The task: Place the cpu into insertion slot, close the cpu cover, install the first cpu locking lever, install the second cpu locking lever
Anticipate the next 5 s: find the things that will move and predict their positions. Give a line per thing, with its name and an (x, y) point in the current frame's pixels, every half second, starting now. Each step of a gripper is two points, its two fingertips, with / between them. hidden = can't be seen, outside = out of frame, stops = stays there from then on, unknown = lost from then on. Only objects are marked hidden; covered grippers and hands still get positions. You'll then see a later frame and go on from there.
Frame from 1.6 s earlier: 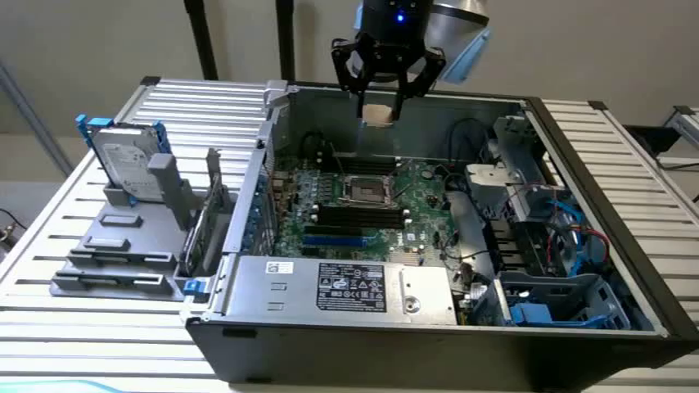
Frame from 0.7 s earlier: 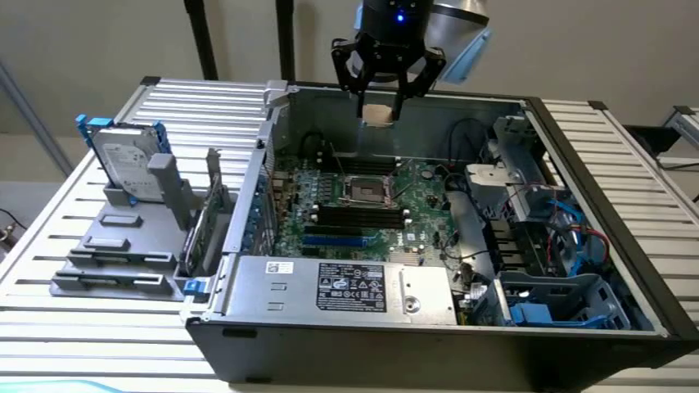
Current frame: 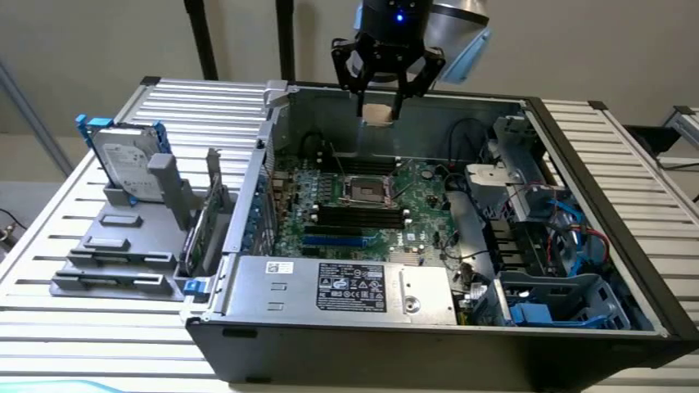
gripper: (392, 117)/(361, 114) (391, 115)/(361, 113) (392, 118)/(362, 115) (392, 120)/(363, 115) (393, 122)/(363, 116) (393, 124)/(364, 116) (393, 125)/(365, 117) (393, 127)/(366, 117) stops

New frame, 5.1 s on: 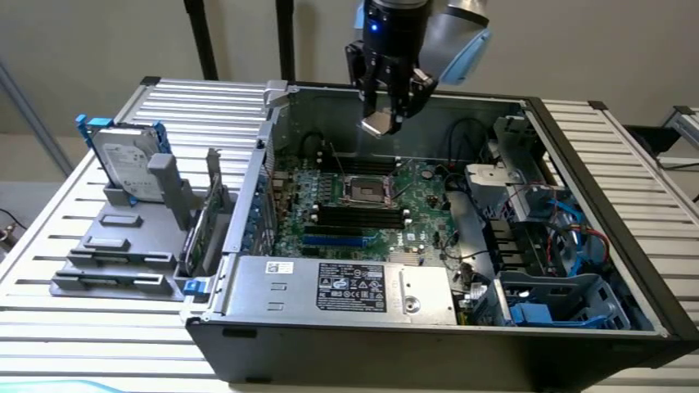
silver square CPU: (379, 123) (379, 123) (379, 124) (379, 124) (379, 125) (380, 126) (380, 127) (380, 128) (381, 130) (381, 135) (380, 139)
gripper: (392, 132)/(370, 119) (392, 133)/(371, 119) (391, 134)/(373, 119) (391, 135)/(374, 119) (390, 136)/(376, 119) (389, 137)/(377, 120) (388, 138)/(379, 121) (387, 140)/(380, 122) (384, 143)/(380, 125) (382, 147)/(379, 129) (381, 152)/(378, 134)

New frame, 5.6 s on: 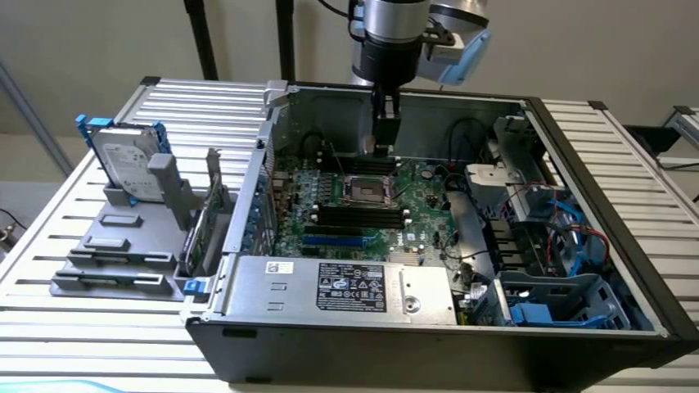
silver square CPU: (378, 145) (376, 150) (375, 154) (373, 158) (372, 163) (370, 166) (370, 171) (369, 175) (368, 179) stops
gripper: (380, 158)/(377, 140) (379, 162)/(377, 144) (378, 167)/(376, 149) (376, 171)/(374, 153) (374, 176)/(372, 158) (373, 180)/(371, 162) (372, 185)/(370, 167) (372, 189)/(370, 171) (371, 194)/(369, 175) stops

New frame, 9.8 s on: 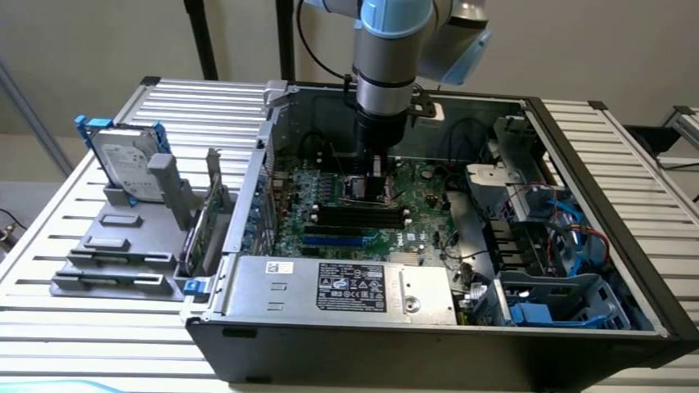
gripper: (369, 203)/(369, 185) (369, 204)/(369, 185) (369, 204)/(369, 186) (369, 204)/(369, 186) (369, 204)/(369, 185) (369, 204)/(368, 185) (369, 204)/(368, 186) (369, 204)/(369, 185) (369, 204)/(369, 182) (370, 195)/(369, 173) (364, 187)/(364, 171)

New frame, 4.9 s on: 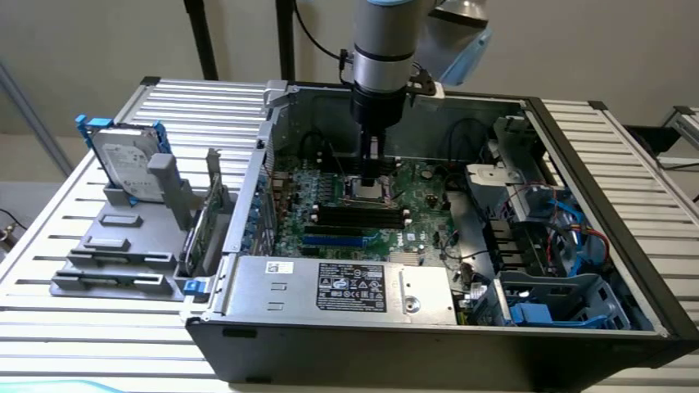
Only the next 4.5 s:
gripper: (367, 188)/(366, 170) (354, 182)/(354, 173) (342, 178)/(342, 177) (339, 178)/(339, 178) (339, 178)/(339, 178) (339, 178)/(339, 178) (339, 178)/(339, 178) (351, 179)/(351, 179) (365, 180)/(365, 180) (379, 178)/(379, 178)

